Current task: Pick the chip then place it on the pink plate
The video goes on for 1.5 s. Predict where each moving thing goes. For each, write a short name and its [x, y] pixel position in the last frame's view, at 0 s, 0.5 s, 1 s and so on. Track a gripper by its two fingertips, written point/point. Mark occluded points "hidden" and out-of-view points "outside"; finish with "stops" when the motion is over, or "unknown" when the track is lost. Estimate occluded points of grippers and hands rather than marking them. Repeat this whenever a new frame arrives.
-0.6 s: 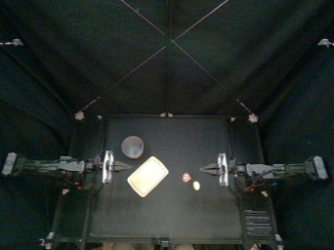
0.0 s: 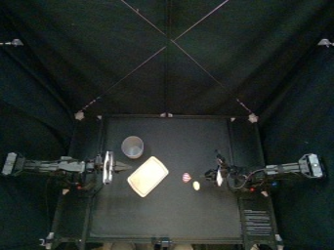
right gripper: [199, 177]/[199, 176] [202, 185]/[202, 183] [200, 187]/[199, 184] [198, 188]/[197, 182]

